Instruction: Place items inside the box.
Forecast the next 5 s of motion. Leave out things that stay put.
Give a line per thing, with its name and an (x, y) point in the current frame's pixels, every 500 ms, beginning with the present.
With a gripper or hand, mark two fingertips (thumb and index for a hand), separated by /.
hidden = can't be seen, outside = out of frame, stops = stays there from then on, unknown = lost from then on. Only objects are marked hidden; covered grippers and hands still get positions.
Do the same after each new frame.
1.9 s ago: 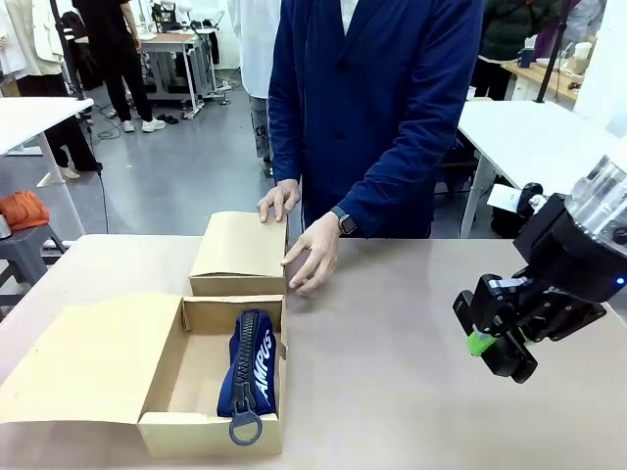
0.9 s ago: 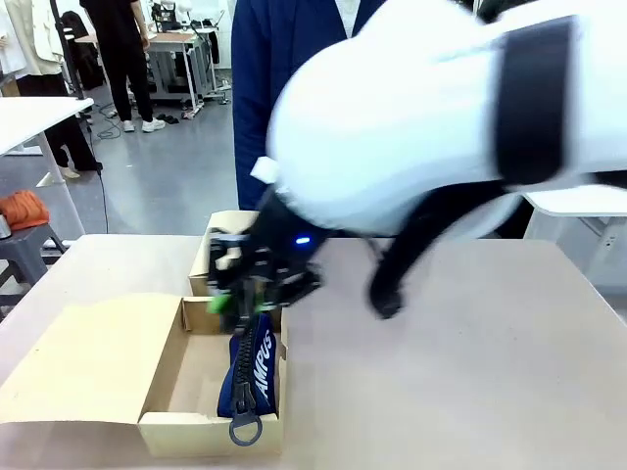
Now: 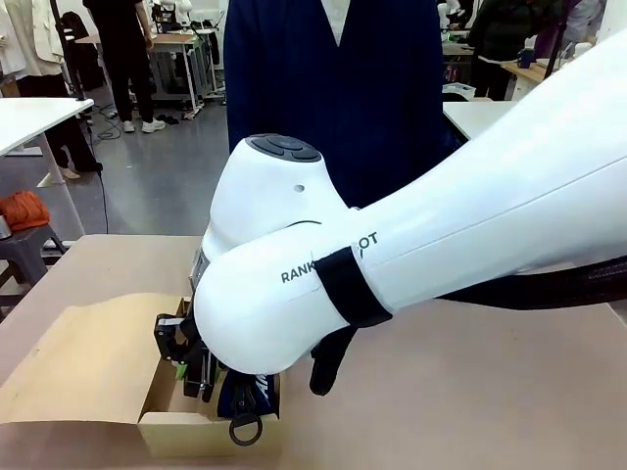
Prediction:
black stapler: (201, 375) (195, 390) (190, 395) stops
robot's left gripper: outside outside outside outside outside outside outside outside outside outside (18, 217)/(17, 241)
robot's right gripper: (209, 380)/(181, 377) (218, 374)/(173, 367) (229, 359)/(168, 344) (253, 327)/(197, 299) (312, 308)/(268, 262) (347, 275)/(315, 219) (570, 225)/(596, 144) outside outside stops

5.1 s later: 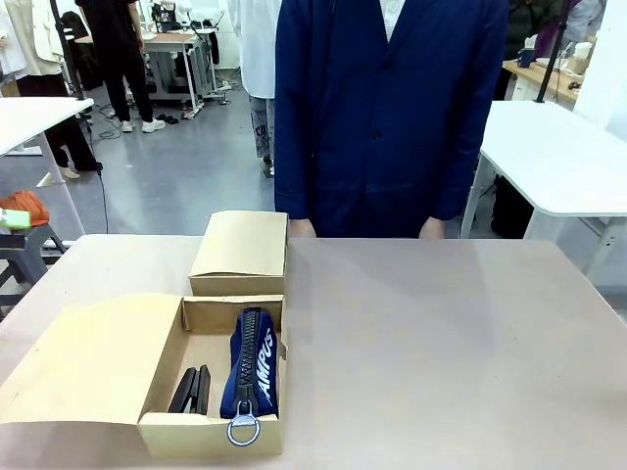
cardboard box with hinged lid: (159, 372) (159, 372) (159, 372) (159, 372) (159, 372) (158, 370) (157, 360) (161, 348) (166, 345) (215, 366) (217, 371)
hand on the left: (316, 244)/(309, 258) (310, 246)/(302, 261) (305, 247)/(297, 261) stops
robot's left gripper: (31, 230)/(28, 243) (16, 291)/(21, 257) (18, 294)/(22, 255) outside/(6, 276) (12, 358)/(34, 312) (66, 365)/(81, 325) (48, 331)/(73, 292) (87, 298)/(112, 257) (111, 297)/(132, 258) (192, 298)/(205, 259) (244, 337)/(254, 298)

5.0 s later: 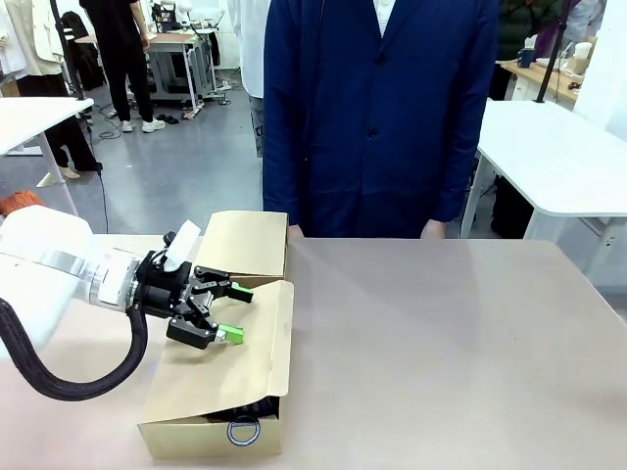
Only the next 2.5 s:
robot's left gripper: (244, 337)/(254, 298) (239, 354)/(254, 313) (225, 351)/(242, 310) (94, 322)/(132, 295) (38, 259)/(64, 284) (54, 240)/(72, 276)

